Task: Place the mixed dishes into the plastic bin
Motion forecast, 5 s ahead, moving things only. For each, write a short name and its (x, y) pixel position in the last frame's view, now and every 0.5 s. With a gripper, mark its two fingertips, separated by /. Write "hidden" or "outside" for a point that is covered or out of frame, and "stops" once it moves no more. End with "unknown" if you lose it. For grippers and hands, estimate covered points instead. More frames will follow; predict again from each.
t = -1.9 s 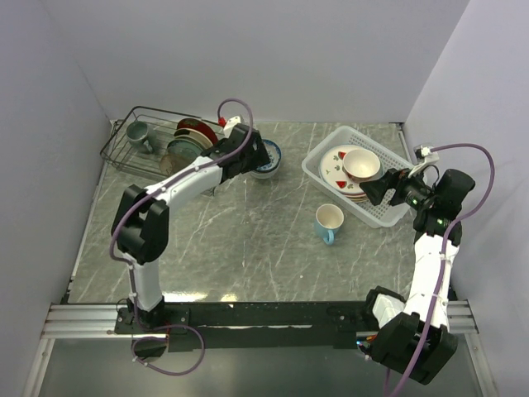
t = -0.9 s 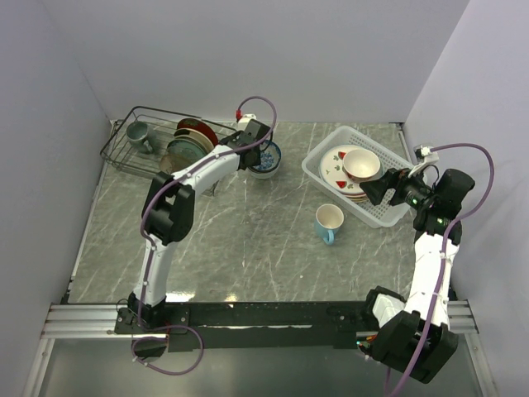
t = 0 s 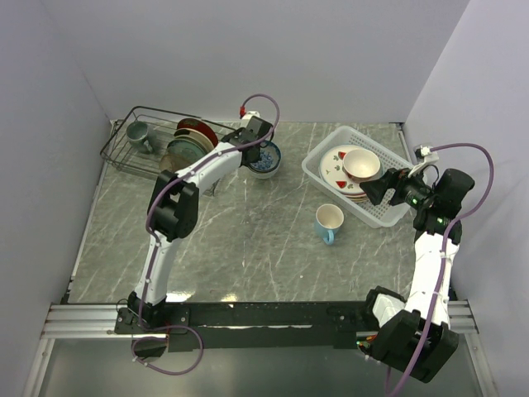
blue floral bowl: (264, 156) (263, 156) (261, 157) (271, 187) (287, 210) (303, 214) (314, 211) (321, 212) (324, 216) (331, 210) (341, 196)
robot's left gripper: (245, 158)/(248, 158) (247, 152)/(247, 152) (244, 153)/(244, 153) (244, 173)/(244, 173) (270, 199)/(270, 199) (288, 209)/(288, 209) (295, 201)/(295, 201) (303, 207)/(303, 207) (307, 210)/(307, 210) (304, 205)/(319, 207) (256, 194)/(284, 202)
robot's right gripper: (361, 183)/(383, 178) (361, 183)/(383, 178) (361, 183)/(382, 178) (355, 191)/(374, 182) (342, 206)/(359, 191) (331, 218)/(347, 200) (332, 224)/(350, 206) (329, 222)/(347, 205) (331, 204)/(341, 198) (338, 201)/(338, 201) (354, 188)/(354, 188)

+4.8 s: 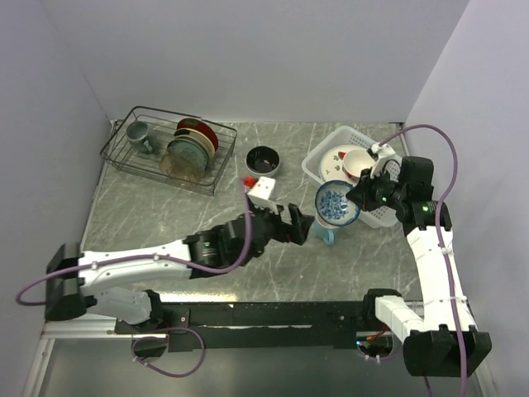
blue floral bowl: (337, 203) (348, 185) (359, 167) (364, 156) (363, 155) (360, 161) stops
robot's left gripper: (283, 206)/(312, 216) (216, 180)/(246, 186) (196, 190)/(226, 198) (192, 189)/(222, 197) (192, 189)/(222, 197) (192, 188)/(222, 197) (191, 188)/(221, 196) (190, 188)/(220, 195) (207, 189)/(233, 193) (231, 189)/(254, 187) (239, 166)/(264, 161)
robot's right gripper: (348, 194)/(348, 194) (360, 178)/(360, 178) (372, 166)/(373, 166) (379, 157)/(379, 157) (377, 155)/(377, 155) (373, 157)/(380, 159) (366, 148)/(391, 151) (363, 168)/(391, 163) (366, 182)/(392, 176) stops

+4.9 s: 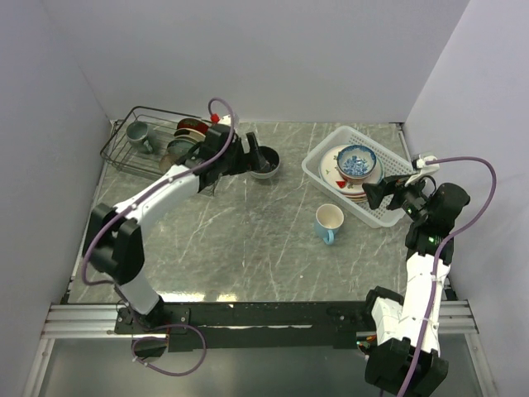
robot's left gripper: (240, 167)/(264, 162) (238, 156)/(262, 154) (242, 155)/(256, 156) (245, 157)/(251, 157) (244, 159)/(250, 160) (245, 162)/(249, 162) (241, 159)/(251, 160) (240, 157)/(250, 160) (238, 158)/(251, 161) (239, 158)/(250, 161) (236, 157)/(246, 160)

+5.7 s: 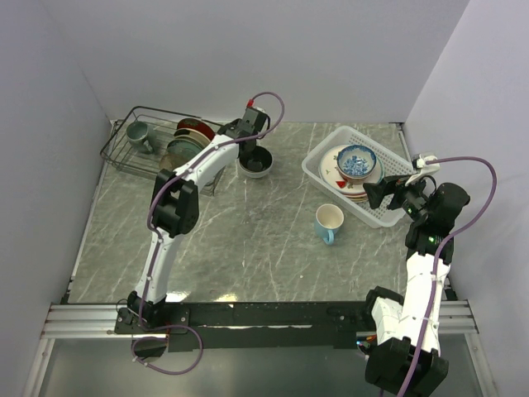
glossy black bowl: (255, 160) (255, 160) (255, 160) (255, 160) (256, 160) (254, 161) (251, 163) (256, 164) (280, 188) (293, 197) (302, 198)
robot's left gripper: (235, 150)/(239, 151) (234, 151)/(244, 155) (235, 153)/(244, 156) (237, 156)/(244, 159) (242, 157)/(242, 157) (241, 158)/(241, 158) (238, 158)/(238, 158) (242, 161)/(242, 161) (265, 184)/(265, 184) (275, 196)/(275, 196) (282, 197)/(282, 197)
robot's right gripper: (365, 183)/(392, 176) (365, 183)/(392, 176) (365, 183)/(392, 176) (365, 183)/(392, 176) (365, 183)/(392, 176) (365, 183)/(392, 176) (365, 183)/(392, 176) (350, 192)/(372, 179) (321, 202)/(338, 183) (312, 204)/(330, 187) (311, 197)/(333, 186)

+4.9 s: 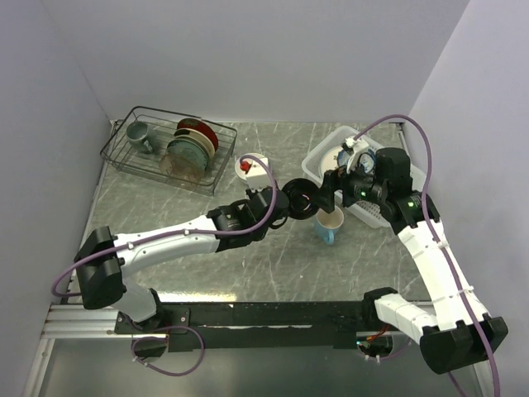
glossy black bowl: (301, 198) (312, 198) (330, 191) (352, 173) (359, 161) (359, 156) (358, 156) stops
robot's left gripper: (282, 197)/(282, 197) (292, 196)/(293, 196) (276, 195)/(303, 199) (243, 208)/(269, 210) (232, 222)/(257, 224) (229, 224)/(254, 225) (229, 224)/(254, 225) (231, 220)/(255, 220) (242, 202)/(266, 193) (242, 196)/(264, 183) (237, 187)/(255, 172)
robot's right gripper: (311, 198)/(332, 185) (322, 192)/(323, 192) (339, 188)/(341, 187) (368, 168)/(370, 168) (373, 161)/(375, 161) (371, 160)/(373, 160) (370, 151)/(375, 152) (367, 145)/(385, 147) (353, 176)/(379, 170) (351, 188)/(375, 179) (350, 189)/(373, 179)

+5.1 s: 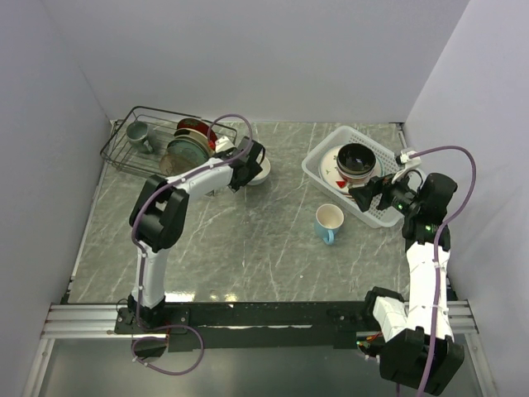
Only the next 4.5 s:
plain white bowl: (252, 169) (252, 171) (253, 175) (286, 199) (314, 203) (320, 205) (321, 208) (326, 203) (342, 180) (352, 160)
robot's left gripper: (238, 185)/(253, 173) (238, 183)/(245, 177) (236, 184)/(236, 184) (272, 194)/(273, 194) (294, 202)/(294, 202) (293, 205)/(294, 205) (294, 207)/(295, 207) (283, 209)/(311, 212) (265, 211)/(290, 219) (250, 224)/(275, 229)
robot's right gripper: (350, 189)/(373, 179) (351, 189)/(374, 179) (351, 189)/(374, 180) (345, 197)/(364, 183) (330, 218)/(348, 198) (325, 208)/(343, 196) (330, 201)/(331, 200) (337, 198)/(337, 198) (358, 174)/(358, 174) (372, 159)/(372, 159)

